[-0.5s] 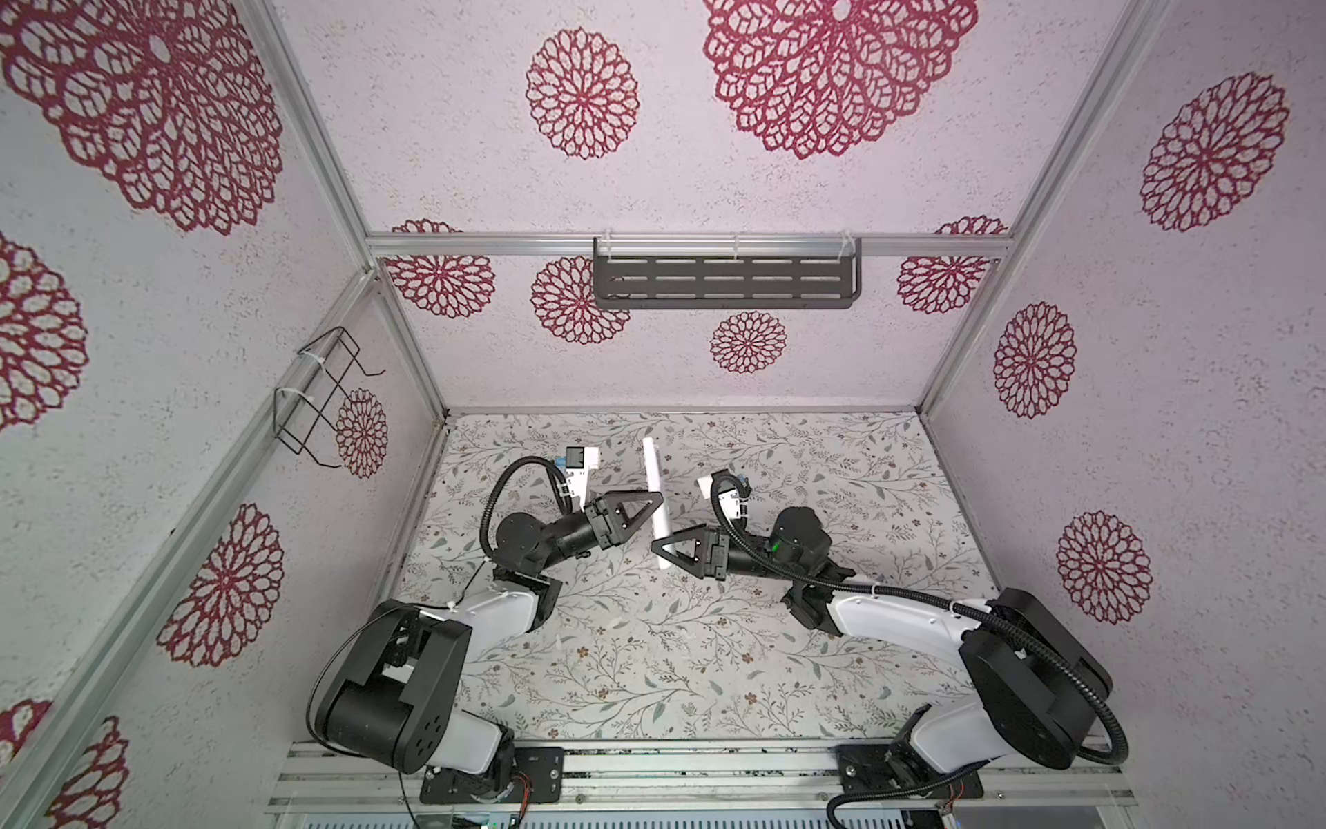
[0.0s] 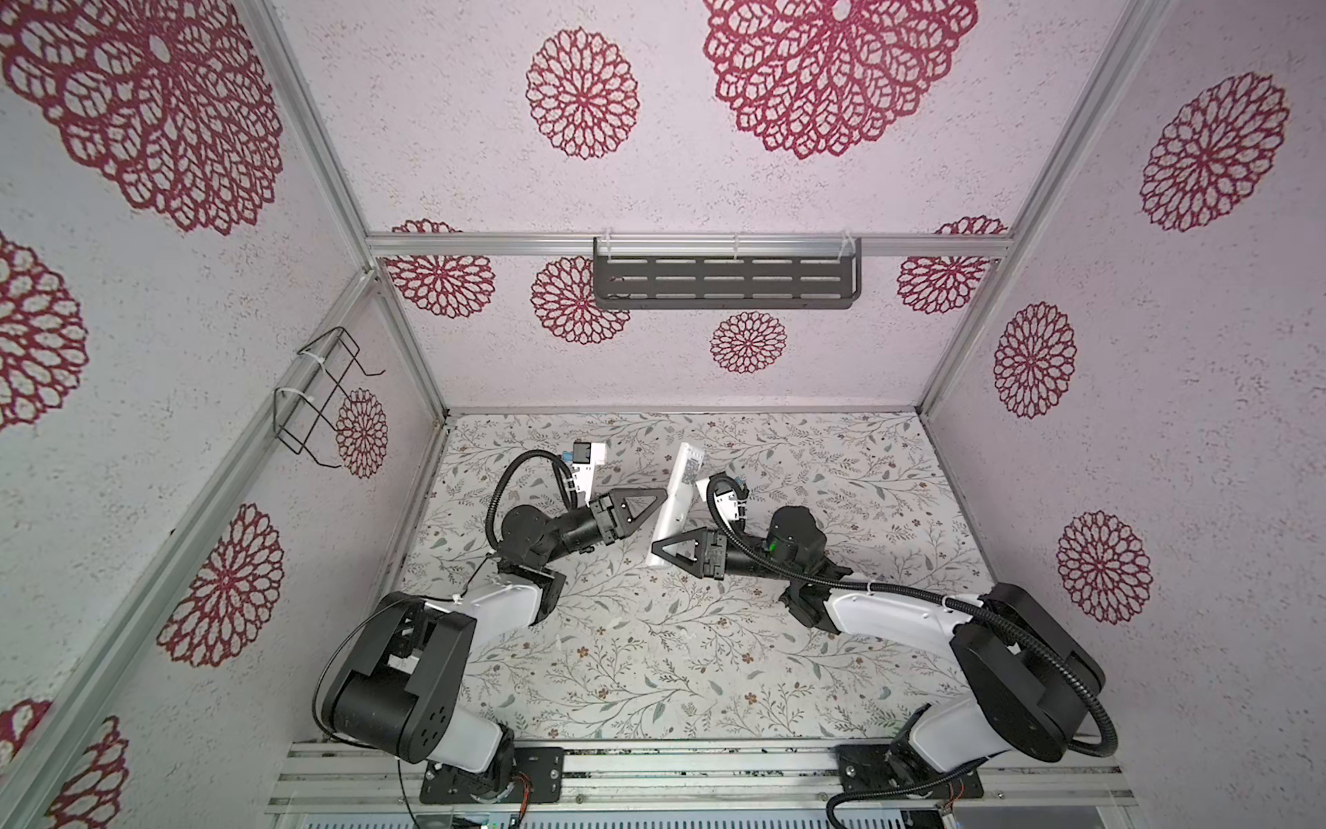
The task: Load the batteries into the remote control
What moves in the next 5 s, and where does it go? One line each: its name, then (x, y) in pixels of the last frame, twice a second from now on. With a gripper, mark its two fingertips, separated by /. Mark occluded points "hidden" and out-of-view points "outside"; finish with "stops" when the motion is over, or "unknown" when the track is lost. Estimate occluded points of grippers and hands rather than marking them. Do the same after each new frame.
white remote control: (675, 504) (670, 511) (664, 519) (680, 522) (711, 526) (724, 562) stops
robot's left gripper: (665, 493)/(666, 494) (673, 496)/(673, 502) (685, 501)/(683, 506) (676, 503)/(680, 505) (605, 506)/(640, 497) (582, 530)/(625, 524) (584, 532)/(628, 528) (584, 529)/(628, 526) (583, 527)/(627, 525) (591, 533)/(633, 531) (516, 500)/(569, 490)
robot's right gripper: (653, 547)/(656, 545) (651, 550)/(652, 547) (652, 558)/(653, 557) (665, 560)/(668, 558) (705, 560)/(714, 558) (736, 582)/(746, 578) (734, 577)/(746, 571) (722, 577)/(738, 569) (699, 573)/(724, 565) (734, 540)/(772, 532) (795, 515)/(844, 504)

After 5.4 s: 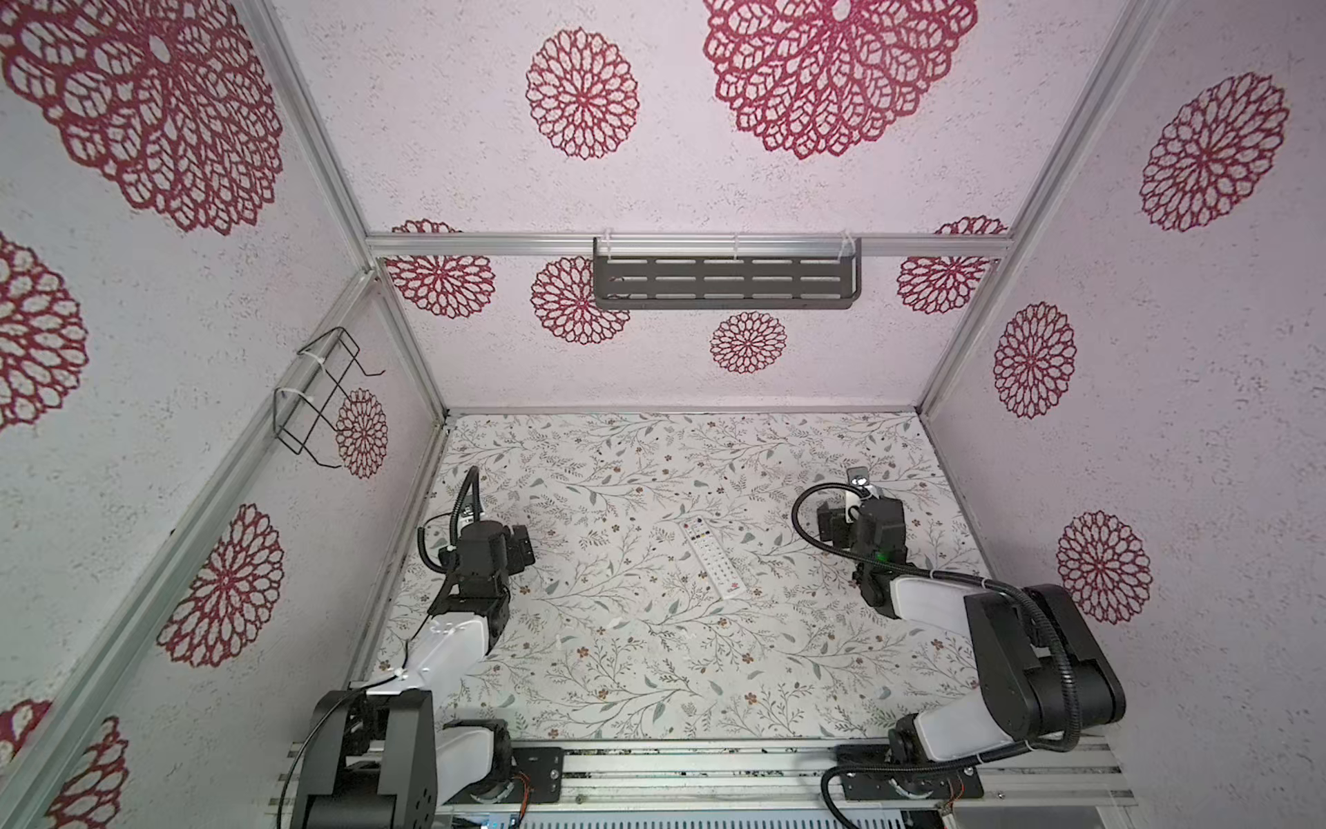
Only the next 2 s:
robot's left gripper: (459, 545)/(513, 529) (444, 524)/(496, 507) (445, 520)/(496, 502) (453, 513)/(504, 500) (457, 513)/(508, 501)
robot's right gripper: (828, 505)/(880, 499) (849, 493)/(902, 494) (846, 522)/(898, 523) stops

